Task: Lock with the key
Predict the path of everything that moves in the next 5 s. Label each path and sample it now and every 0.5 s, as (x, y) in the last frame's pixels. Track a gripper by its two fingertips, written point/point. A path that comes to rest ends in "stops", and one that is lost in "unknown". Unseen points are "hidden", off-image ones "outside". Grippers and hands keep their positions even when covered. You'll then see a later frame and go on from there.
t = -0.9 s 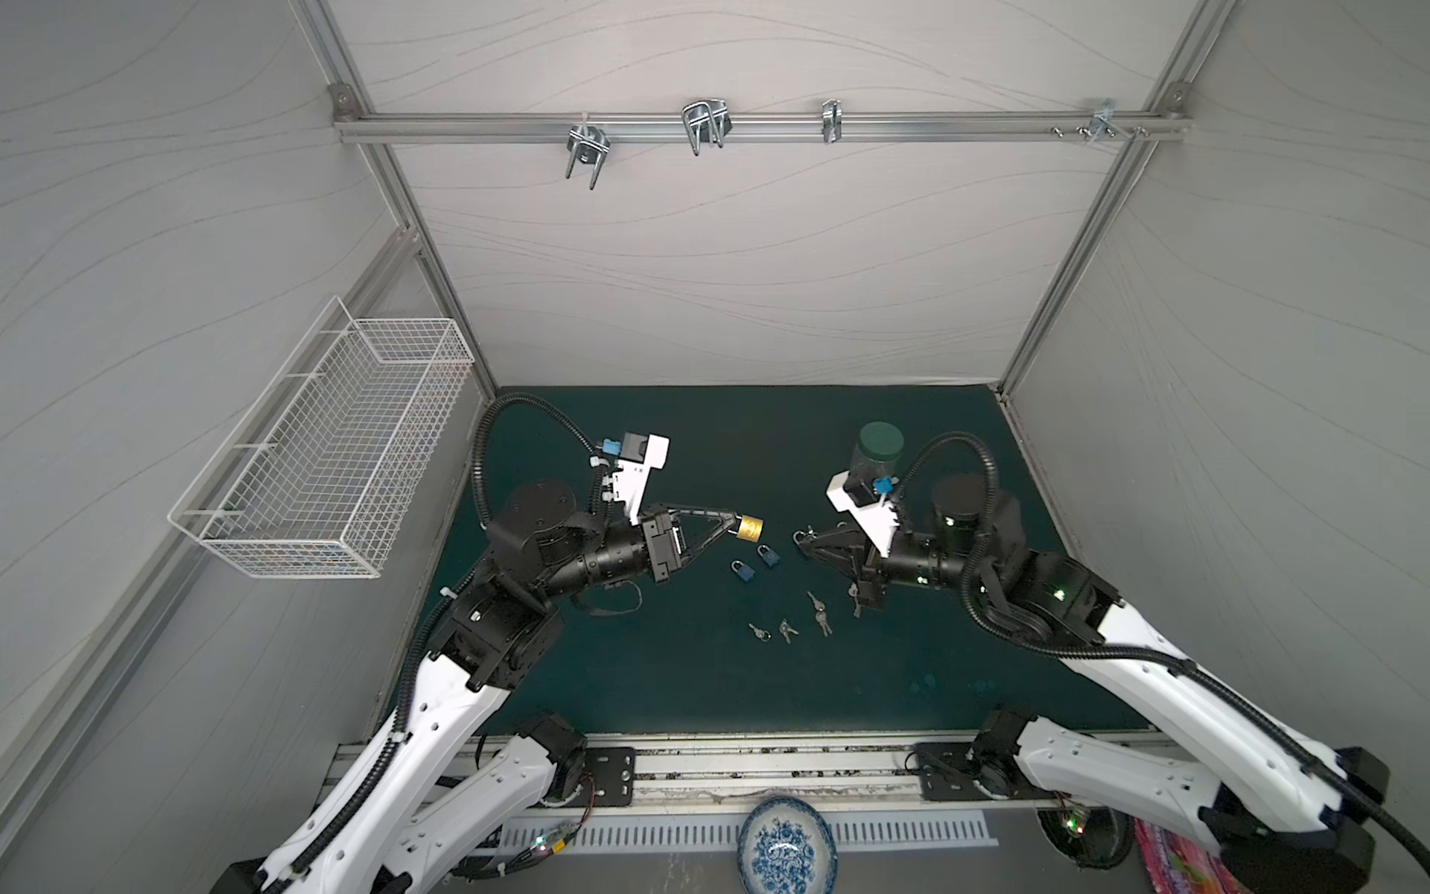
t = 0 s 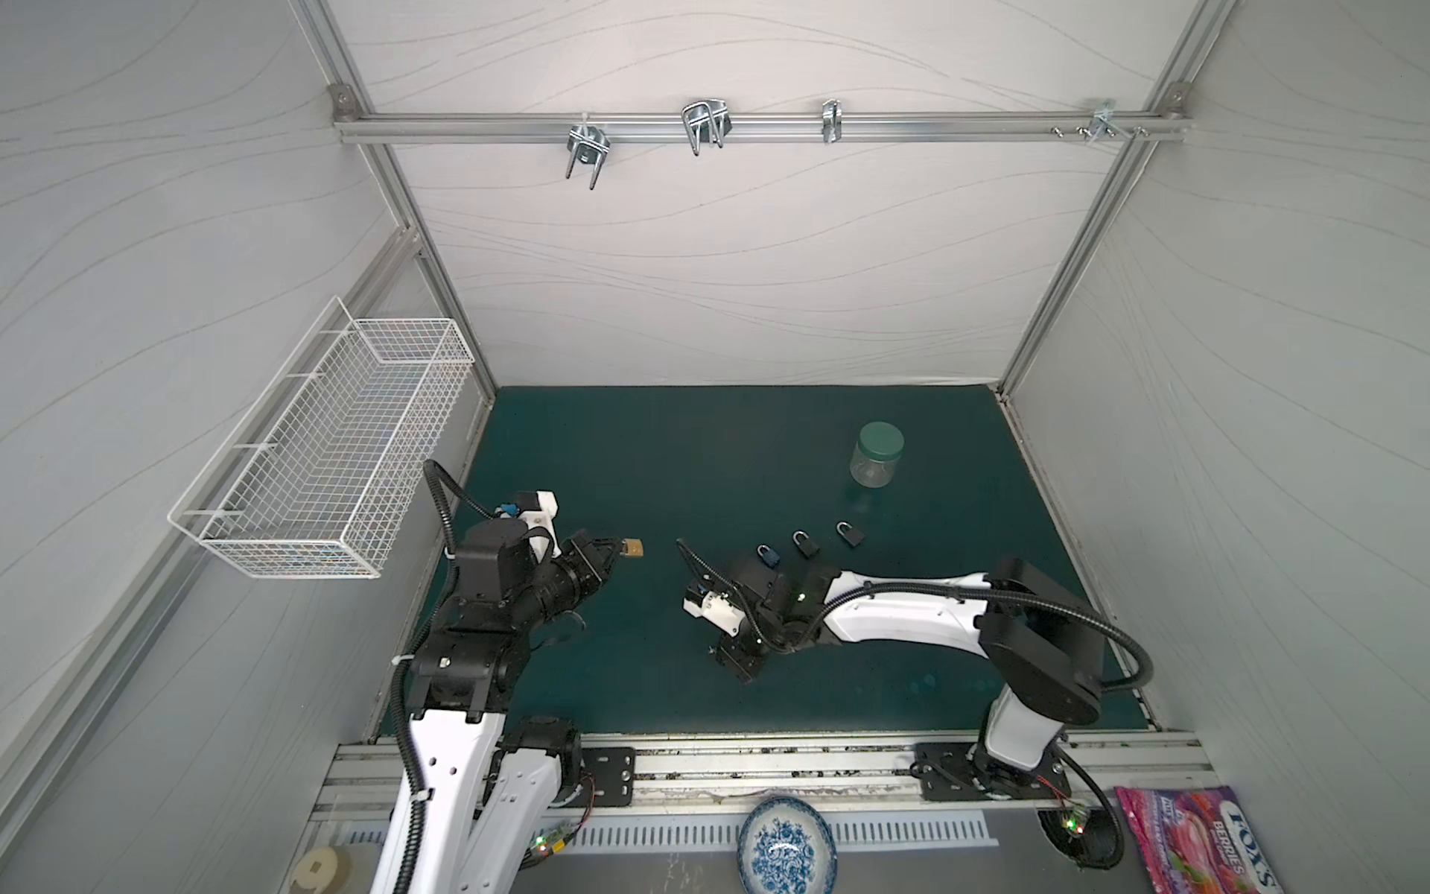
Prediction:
brass padlock: (628, 545) (628, 554) (654, 549) (719, 557) (765, 574) (764, 574) hidden (762, 581) hidden hidden hidden
left gripper: (621, 541)/(621, 548) (623, 549)/(623, 555) (649, 541)/(648, 548) (710, 548)/(709, 555) (756, 565)/(756, 572) (757, 565)/(757, 571) (755, 559)/(757, 572) (682, 525)/(673, 539) (629, 549)/(635, 565) (610, 569)/(621, 582) (610, 578)/(621, 591)
right gripper: (713, 650)/(717, 655) (710, 638)/(718, 647) (734, 612)/(751, 627) (765, 598)/(788, 612) (771, 606)/(788, 610) (762, 587)/(774, 585) (757, 579)/(769, 574) (755, 586)/(766, 579) (722, 586)/(731, 581) (706, 580)/(719, 572) (702, 579)/(719, 570)

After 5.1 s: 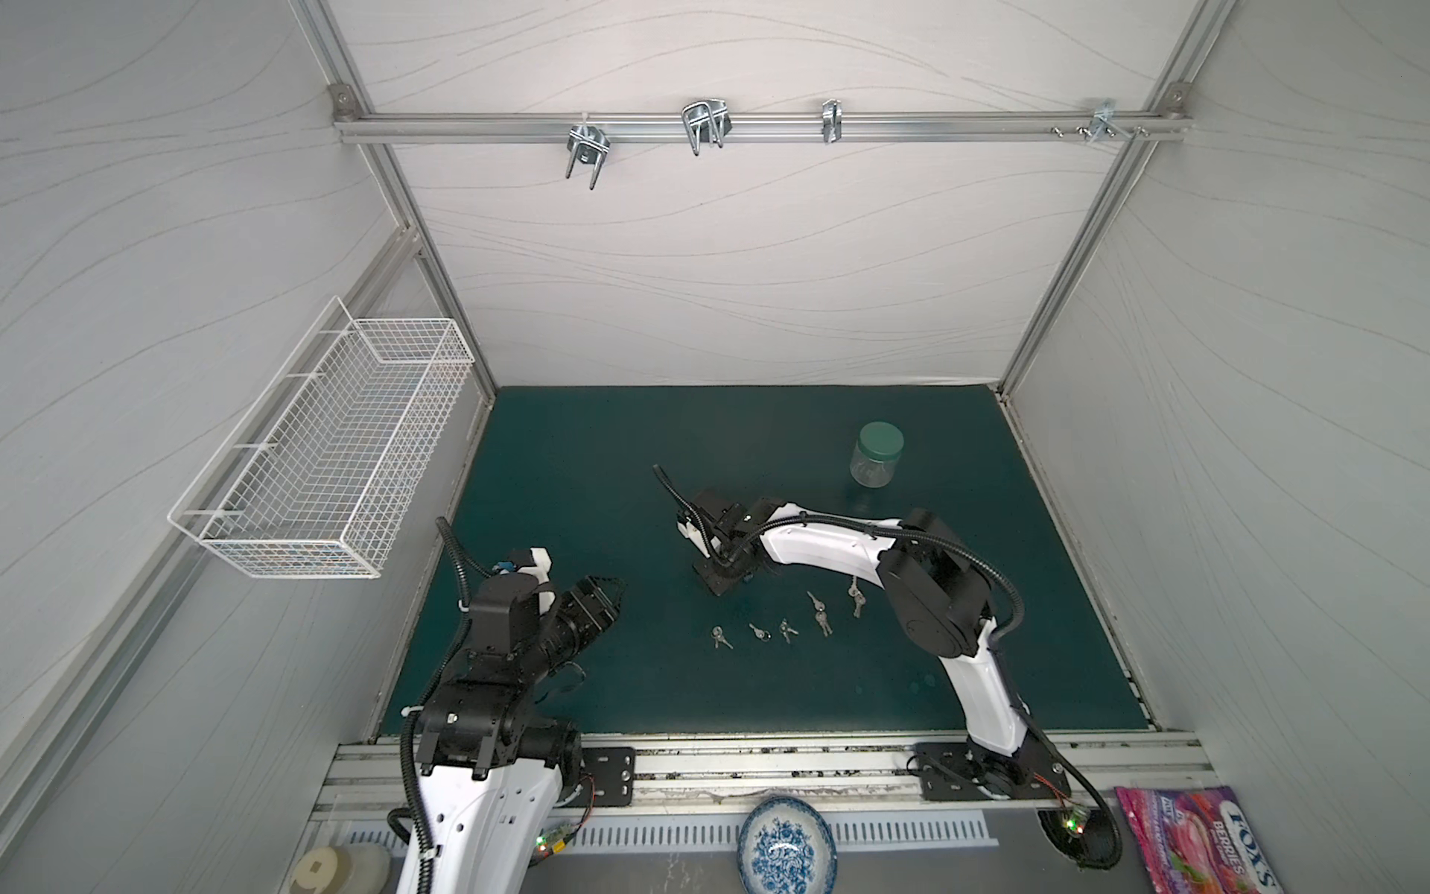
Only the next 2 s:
left gripper: (610, 579)/(621, 592) (608, 558)/(621, 576) (606, 516)/(623, 525) (617, 527)/(631, 522) (608, 545)/(626, 545)
right gripper: (702, 579)/(719, 570) (691, 570)/(711, 559) (764, 535)/(781, 523) (885, 525)/(881, 504) (903, 543)/(900, 525)

